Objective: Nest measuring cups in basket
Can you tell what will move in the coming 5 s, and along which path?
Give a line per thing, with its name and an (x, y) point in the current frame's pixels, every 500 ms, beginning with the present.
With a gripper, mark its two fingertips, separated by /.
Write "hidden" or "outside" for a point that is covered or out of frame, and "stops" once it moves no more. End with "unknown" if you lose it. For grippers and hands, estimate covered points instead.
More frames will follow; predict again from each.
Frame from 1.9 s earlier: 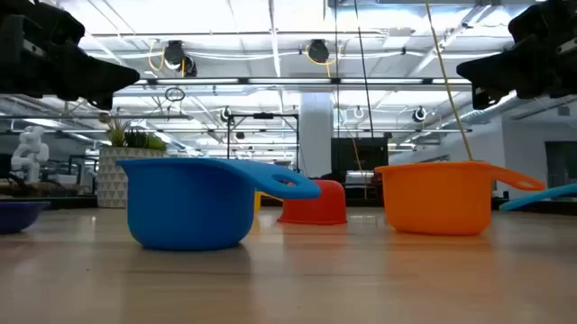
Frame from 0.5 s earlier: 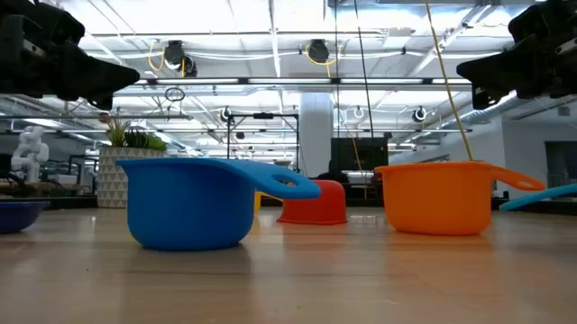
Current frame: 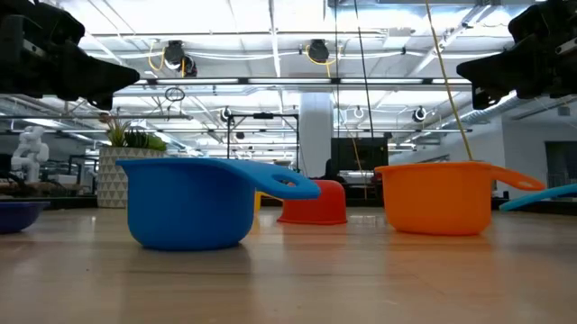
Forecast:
robot's left gripper: (138, 77)/(135, 75) (138, 77)/(135, 75) (138, 77)/(135, 75) (138, 77)/(135, 75) (138, 76)/(135, 74) (138, 68)/(136, 66) (141, 54)/(139, 51) outside outside outside outside
robot's right gripper: (462, 74)/(462, 74) (462, 74)/(462, 74) (462, 74)/(462, 74) (462, 74)/(462, 74) (462, 74)/(462, 74) (462, 74)/(462, 74) (462, 74)/(462, 74) (461, 69)/(461, 69) (461, 56)/(461, 56) (470, 82)/(470, 82) (462, 74)/(462, 74)

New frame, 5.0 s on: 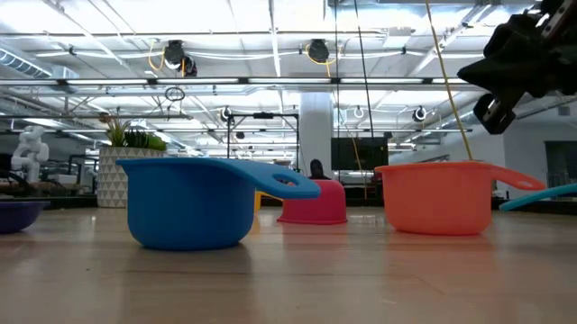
orange measuring cup: (444, 196) (444, 196) (444, 196) (444, 196) (441, 195) (434, 193) (427, 190) (398, 138) (330, 140) (313, 160) (324, 185)
robot's left gripper: outside outside (452, 6)/outside (435, 106)/(425, 104) (434, 162)/(425, 168) (424, 179)/(415, 190) (415, 185)/(412, 187) (384, 128)/(382, 129) (334, 135)/(334, 136) (321, 154)/(322, 155) (332, 178)/(334, 180)
robot's right gripper: (462, 74)/(462, 74) (468, 71)/(468, 71) (467, 88)/(467, 88) (469, 90)/(469, 90) (468, 95)/(468, 95) (468, 94)/(468, 94) (468, 94)/(468, 94) (461, 96)/(461, 96) (448, 110)/(448, 110) stops

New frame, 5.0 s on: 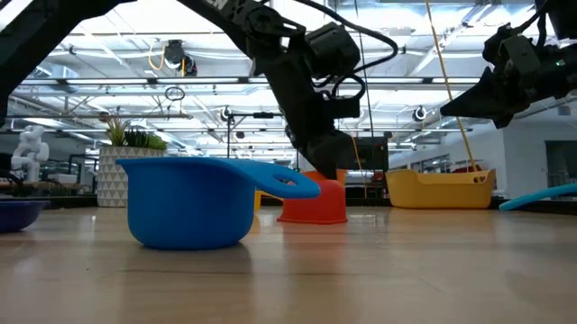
orange measuring cup: (324, 185) (323, 190) (323, 193) (323, 193) (323, 193) (323, 193) (332, 187) (334, 188) stops
robot's left gripper: (332, 178)/(334, 180) (330, 177)/(337, 182) (330, 146)/(336, 149) (314, 164)/(316, 169) (318, 181)/(319, 190) (326, 188)/(327, 188) (343, 179)/(344, 179) (344, 177)/(352, 178) (333, 140)/(331, 146) (317, 166)/(302, 174) (313, 181)/(297, 188)
robot's right gripper: (444, 111)/(444, 111) (443, 111)/(443, 111) (443, 112)/(443, 112) (443, 112)/(443, 112) (442, 108)/(442, 108) (433, 110)/(433, 110) (421, 107)/(421, 107) (417, 98)/(417, 98) (417, 99)/(417, 99) (420, 106)/(420, 106) (420, 107)/(420, 107)

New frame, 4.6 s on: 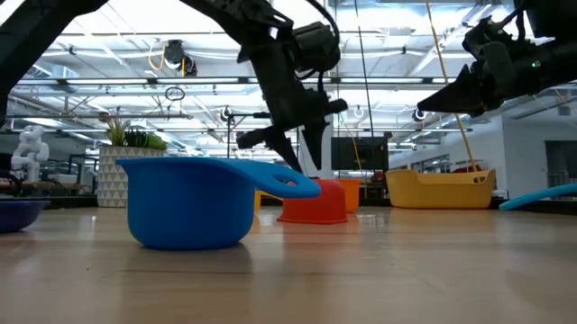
orange measuring cup: (334, 195) (331, 191) (329, 186) (335, 180) (347, 172) (359, 164) (355, 168) (347, 175) (342, 181) (340, 187) (338, 192)
robot's left gripper: (318, 171)/(302, 178) (311, 184)/(295, 191) (311, 192)/(308, 193) (343, 160)/(343, 161) (386, 143)/(387, 143) (375, 150)/(376, 150) (363, 160)/(364, 160) (352, 171)/(353, 171) (351, 172)/(352, 172) (349, 169)/(354, 169) (338, 133)/(343, 132)
robot's right gripper: (420, 107)/(420, 107) (420, 107)/(420, 107) (420, 107)/(420, 107) (414, 108)/(414, 108) (411, 92)/(411, 92) (417, 103)/(417, 103) (394, 123)/(396, 123) (391, 127)/(394, 127) (391, 127)/(394, 127) (391, 128)/(394, 128) (396, 135)/(398, 135)

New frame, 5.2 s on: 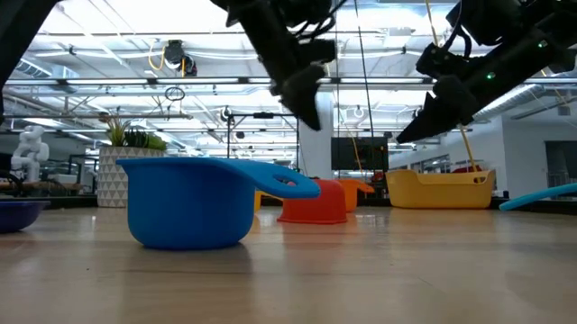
orange measuring cup: (337, 194) (337, 194) (337, 194) (337, 194) (336, 194) (333, 192) (332, 186) (342, 161) (350, 141) (349, 141) (353, 138)
robot's left gripper: (313, 131)/(316, 132) (298, 168)/(300, 171) (316, 178)/(318, 180) (327, 169)/(328, 172) (344, 150)/(348, 155) (339, 174)/(343, 180) (342, 202)/(343, 208) (355, 166)/(355, 166) (357, 149)/(357, 149) (354, 147)/(353, 147) (353, 151)/(352, 151)
robot's right gripper: (399, 140)/(401, 140) (409, 150)/(409, 151) (406, 147)/(407, 149) (406, 147)/(406, 148) (406, 147)/(406, 148) (399, 140)/(399, 140) (395, 138)/(397, 139) (397, 140)/(399, 140) (388, 117)/(389, 113) (391, 108)/(388, 101) (382, 85)/(382, 86)

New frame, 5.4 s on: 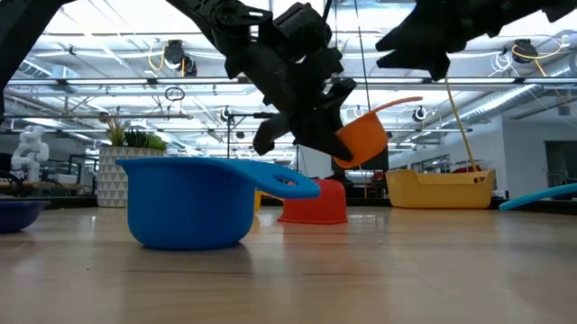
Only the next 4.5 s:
orange measuring cup: (362, 137) (375, 110) (378, 79) (379, 83) (391, 95) (402, 108) (425, 124) (444, 143) (445, 168) (447, 176)
robot's left gripper: (353, 158)/(351, 159) (360, 126)/(358, 127) (359, 100)/(358, 100) (362, 97)/(360, 98) (381, 123)/(372, 129) (327, 117)/(329, 122) (298, 116)/(303, 118) stops
robot's right gripper: (379, 48)/(380, 64) (407, 42)/(397, 49) (399, 37)/(387, 33) (393, 9)/(392, 9) (384, 42)/(384, 42) (388, 70)/(388, 70) (402, 87)/(402, 87) (417, 129)/(417, 129) (419, 152)/(419, 152) (420, 159)/(420, 159)

